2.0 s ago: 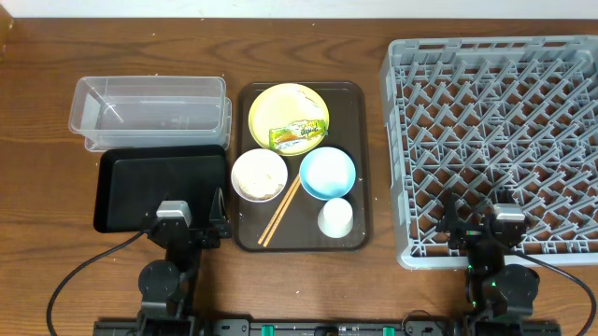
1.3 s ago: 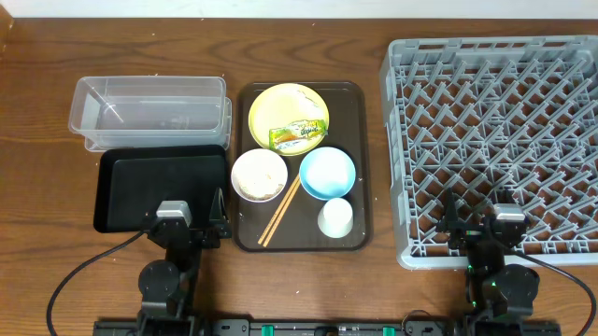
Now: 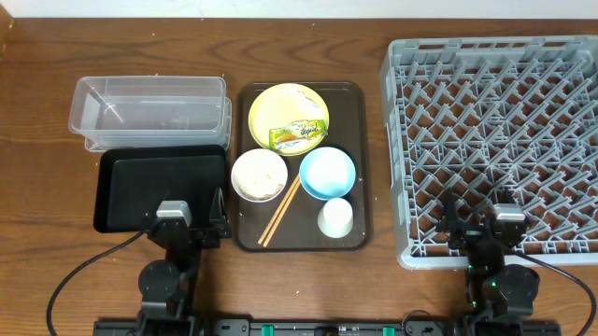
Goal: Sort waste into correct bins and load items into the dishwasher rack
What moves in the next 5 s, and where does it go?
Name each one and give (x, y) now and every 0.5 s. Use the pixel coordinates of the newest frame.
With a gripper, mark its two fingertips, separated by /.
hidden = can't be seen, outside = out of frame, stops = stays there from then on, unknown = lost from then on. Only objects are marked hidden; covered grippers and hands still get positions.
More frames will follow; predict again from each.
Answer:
robot's left gripper: (171, 191)/(219, 190) (173, 196)/(221, 195) (173, 201)/(221, 199) (187, 202)/(233, 201) (189, 200)/(235, 198) (189, 140)/(237, 139) (234, 99)/(278, 99) (272, 104)/(312, 100) (289, 103)/(324, 100) (294, 108)/(318, 105) (302, 107)/(310, 107)
robot's right gripper: (448, 189)/(500, 191) (447, 190)/(499, 192) (449, 183)/(502, 185) (443, 179)/(493, 183) (432, 182)/(479, 186) stops

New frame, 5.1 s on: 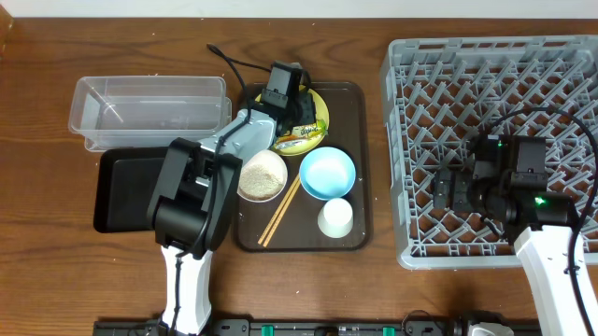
green and yellow snack wrapper: (298, 134) (298, 133) (298, 133) (298, 133) (298, 133) (298, 133) (298, 133) (294, 126) (286, 113) (223, 78) (172, 92)
robot's left gripper: (304, 107)/(307, 107) (286, 96)/(287, 96) (200, 89)/(201, 88) (192, 110)/(206, 102) (210, 89)/(244, 87) (272, 114)/(300, 131) (273, 130)/(299, 147) (277, 134)/(296, 147) (284, 137)/(288, 139) (229, 92)/(233, 93) (180, 105)/(186, 102)

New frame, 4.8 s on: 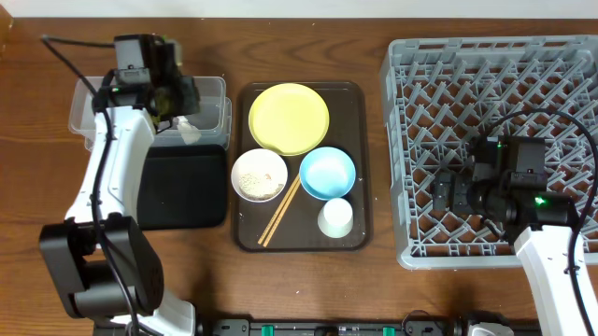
green and yellow snack wrapper: (169, 79) (177, 111) stops
white cup: (335, 217) (335, 217) (335, 217) (335, 217) (335, 217) (335, 217) (335, 217) (335, 217) (335, 217) (335, 217) (321, 218)
robot's left gripper: (187, 96)/(191, 95) (175, 114)/(192, 102) (180, 108)/(202, 97) (253, 136)/(278, 136) (292, 162)/(316, 167) (291, 165)/(316, 170) (280, 174)/(307, 177) (204, 157)/(240, 147) (168, 171)/(202, 151) stops
robot's right gripper: (431, 187)/(478, 190) (431, 187)/(478, 190) (431, 187)/(478, 190) (431, 187)/(478, 190) (431, 187)/(478, 190) (431, 187)/(478, 190) (422, 185)/(465, 188) (370, 184)/(412, 168) (327, 216)/(362, 193) (326, 221)/(353, 207) (322, 218)/(341, 209)

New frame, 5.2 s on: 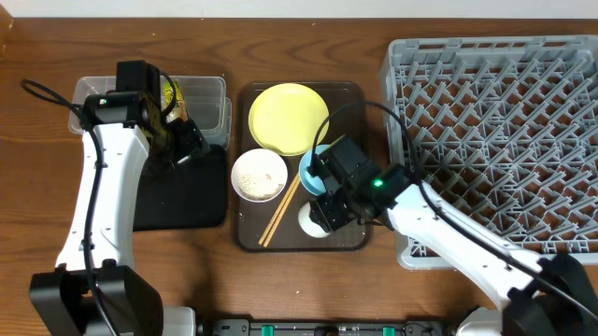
white cup: (317, 218) (307, 192) (307, 194) (317, 215) (332, 227) (336, 226) (311, 234) (304, 227) (304, 227) (304, 227) (298, 223)
robot's right gripper: (312, 215)/(332, 204) (323, 167)/(343, 159) (311, 185)/(328, 177) (319, 219)/(337, 213) (328, 224)/(358, 216) (337, 213)/(353, 208) (310, 229)/(335, 224) (312, 229)/(337, 221) (295, 225)/(324, 203) (289, 233)/(318, 208) (288, 227)/(308, 212)

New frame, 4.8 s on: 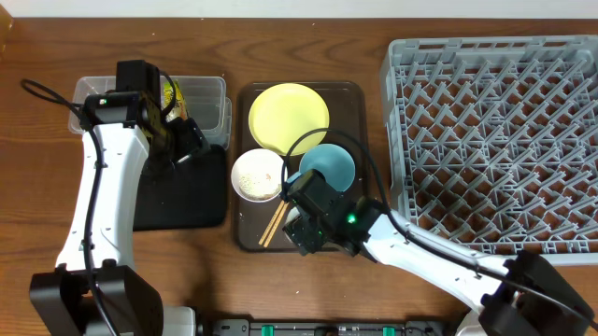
white cup: (303, 226) (289, 218) (298, 220) (299, 218) (295, 220) (293, 221) (293, 221) (293, 221) (289, 218) (295, 226) (307, 236)
robot's right gripper: (289, 232)/(312, 213) (288, 214)/(309, 207) (300, 202)/(315, 210) (308, 206)/(325, 218) (308, 207)/(326, 216) (278, 213)/(309, 199) (272, 226)/(301, 199) (279, 226)/(299, 205) (282, 209)/(300, 202) (299, 203)/(313, 212) (312, 216)/(326, 228)

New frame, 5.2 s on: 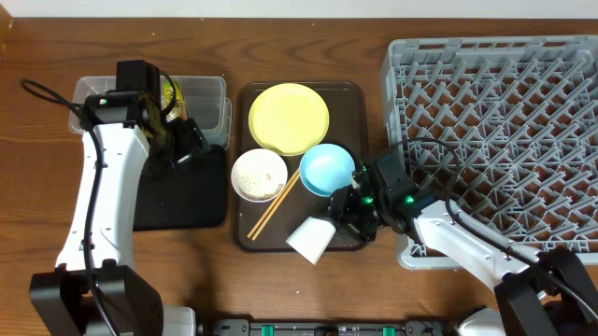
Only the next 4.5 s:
white cup: (312, 239) (293, 215) (290, 212) (298, 216) (308, 220) (318, 223) (332, 225) (329, 225) (324, 236) (326, 246)
robot's left gripper: (167, 171)/(203, 150) (167, 171)/(203, 150) (174, 173)/(210, 152) (220, 198)/(256, 178) (261, 213)/(295, 191) (303, 236)/(335, 211) (324, 244)/(351, 217) (317, 232)/(338, 211) (313, 230)/(324, 219) (316, 232)/(326, 225)
robot's right gripper: (315, 216)/(329, 229) (310, 202)/(330, 220) (314, 194)/(333, 199) (361, 181)/(389, 180) (393, 167)/(426, 169) (396, 168)/(430, 170) (396, 169)/(431, 171) stops

